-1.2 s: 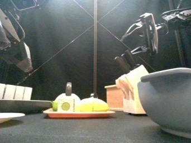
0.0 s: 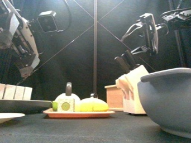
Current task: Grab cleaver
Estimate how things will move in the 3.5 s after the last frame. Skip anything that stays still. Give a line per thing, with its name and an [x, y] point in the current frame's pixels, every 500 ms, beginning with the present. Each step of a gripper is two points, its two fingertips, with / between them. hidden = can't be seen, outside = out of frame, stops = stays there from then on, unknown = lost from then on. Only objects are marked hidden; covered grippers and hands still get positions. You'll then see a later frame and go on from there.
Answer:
left gripper: [25, 76]/[4, 48] [48, 70]/[37, 51] [71, 64]/[71, 53] [88, 64]/[91, 55] [106, 64]/[110, 56] [117, 64]/[123, 58] [122, 64]/[125, 60] [124, 63]/[125, 61]
right gripper: [121, 41]/[130, 53] [127, 48]/[134, 60] [132, 55]/[137, 67] [135, 59]/[141, 72] [138, 64]/[144, 76] [139, 67]/[147, 78] stops

